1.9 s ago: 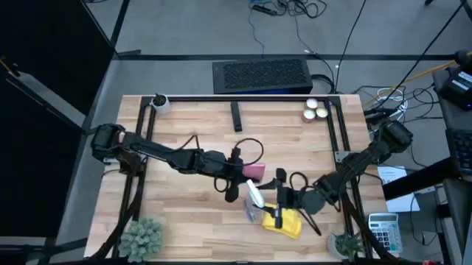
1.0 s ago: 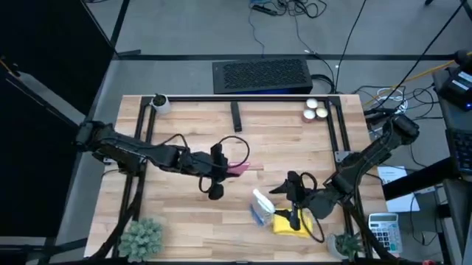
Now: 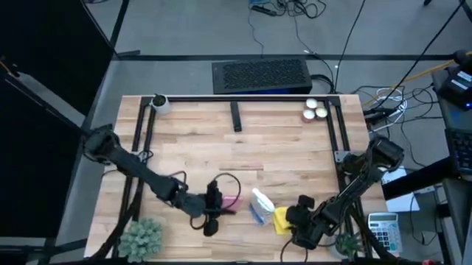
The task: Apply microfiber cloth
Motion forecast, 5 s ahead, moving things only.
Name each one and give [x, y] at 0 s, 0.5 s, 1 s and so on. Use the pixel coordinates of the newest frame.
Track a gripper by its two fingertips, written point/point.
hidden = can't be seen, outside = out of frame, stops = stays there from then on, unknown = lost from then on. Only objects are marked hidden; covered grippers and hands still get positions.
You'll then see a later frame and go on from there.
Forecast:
smartphone with pink back: [224, 203] [228, 211] [229, 215] [228, 216] [228, 216] [228, 216] [229, 218] [224, 222] [227, 216] [224, 219] [221, 222]
yellow microfiber cloth: [291, 222] [272, 251] [242, 239] [230, 228] [229, 226] [230, 227] [235, 232] [233, 213] [246, 236] [247, 230] [249, 225]
clear spray bottle with white nozzle: [262, 208] [262, 208] [262, 208] [263, 205] [265, 203] [267, 202] [267, 203] [268, 202] [275, 213] [278, 213] [280, 212]
left gripper: [236, 213]/[232, 199] [241, 223]/[236, 207] [241, 226]/[237, 210] [240, 228]/[236, 211] [241, 227]/[237, 210] [241, 228]/[237, 211] [240, 229]/[237, 213] [240, 233]/[235, 217] [240, 228]/[236, 211] [238, 232]/[234, 215] [236, 237]/[232, 218]
right gripper: [285, 217]/[285, 225] [274, 248]/[274, 252] [240, 235]/[240, 238] [229, 225]/[229, 229] [230, 224]/[229, 228] [232, 225]/[231, 229] [235, 231]/[234, 235] [237, 208]/[236, 211] [251, 232]/[250, 235] [251, 226]/[249, 229] [250, 220]/[249, 223]

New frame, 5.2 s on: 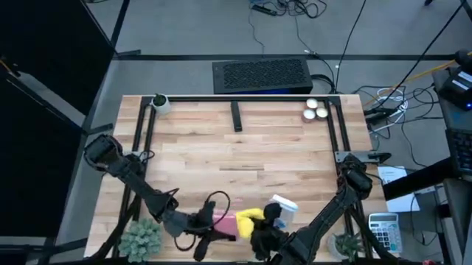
smartphone with pink back: [220, 223] [219, 225] [213, 212] [223, 203] [237, 194] [237, 179] [236, 164] [237, 158] [239, 153] stops
yellow microfiber cloth: [250, 223] [245, 230] [242, 248] [247, 251] [254, 248] [257, 249] [259, 251] [260, 248] [260, 247] [262, 250] [264, 254]
left gripper: [235, 239]/[231, 219] [235, 238]/[230, 221] [228, 216]/[222, 210] [237, 203]/[230, 205] [252, 194]/[241, 202] [250, 180]/[240, 185] [247, 165]/[239, 168] [240, 157]/[236, 163] [240, 148]/[234, 160] stops
right gripper: [249, 217]/[249, 220] [245, 229]/[244, 232] [244, 247]/[243, 251] [250, 250]/[249, 253] [257, 248]/[257, 252] [260, 249]/[259, 253] [262, 250]/[261, 254] [262, 248]/[261, 252] [262, 247]/[261, 251] [264, 251]/[264, 254] [267, 255]/[267, 258]

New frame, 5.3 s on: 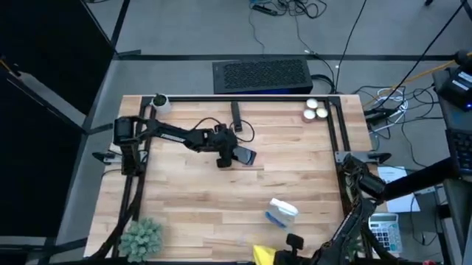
yellow microfiber cloth: [265, 257] [273, 206] [283, 145] [261, 152] [246, 158] [254, 161] [255, 160] [253, 158] stops
right gripper: [269, 257]/[268, 261] [282, 208]/[281, 212] [288, 149]/[287, 153] [263, 154]/[264, 158] [245, 158]/[246, 161] [253, 160]/[255, 164] [254, 158]/[255, 162] [251, 156]/[252, 160] stops

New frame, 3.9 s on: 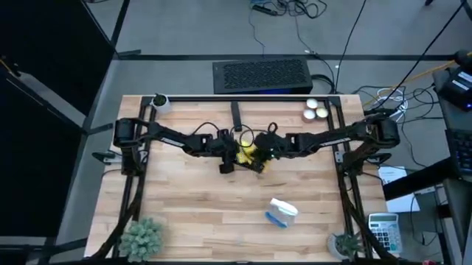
yellow microfiber cloth: [251, 157] [251, 157] [250, 157] [251, 159] [251, 155] [247, 152] [251, 164] [255, 178] [257, 171] [260, 159] [264, 155]
left gripper: [241, 152]/[235, 166] [241, 152]/[235, 166] [241, 152]/[235, 166] [241, 152]/[235, 166] [241, 152]/[235, 166] [241, 152]/[235, 166] [240, 152]/[234, 165] [238, 150]/[233, 164] [235, 147]/[231, 163] [230, 145]/[228, 161] [223, 143]/[221, 156]
right gripper: [249, 154]/[250, 158] [249, 155]/[250, 159] [248, 156]/[249, 160] [250, 159]/[252, 162] [248, 154]/[249, 158] [243, 151]/[244, 155] [249, 163]/[250, 166] [255, 176]/[257, 180] [255, 170]/[256, 174] [260, 158]/[261, 162] [269, 149]/[268, 154]

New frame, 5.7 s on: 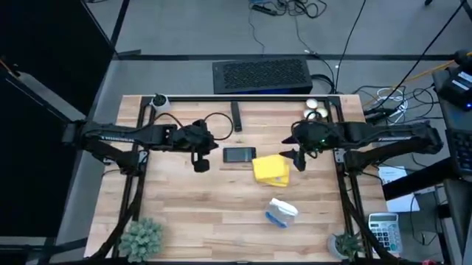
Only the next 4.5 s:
left gripper: [219, 146]/[217, 148] [217, 144]/[216, 145] [215, 144]/[215, 145] [202, 142]/[202, 143] [191, 144]/[191, 145] [188, 152]/[188, 154] stops
right gripper: [281, 142]/[279, 153] [290, 145]/[290, 148] [296, 146]/[296, 148] [295, 151]/[295, 153] stops

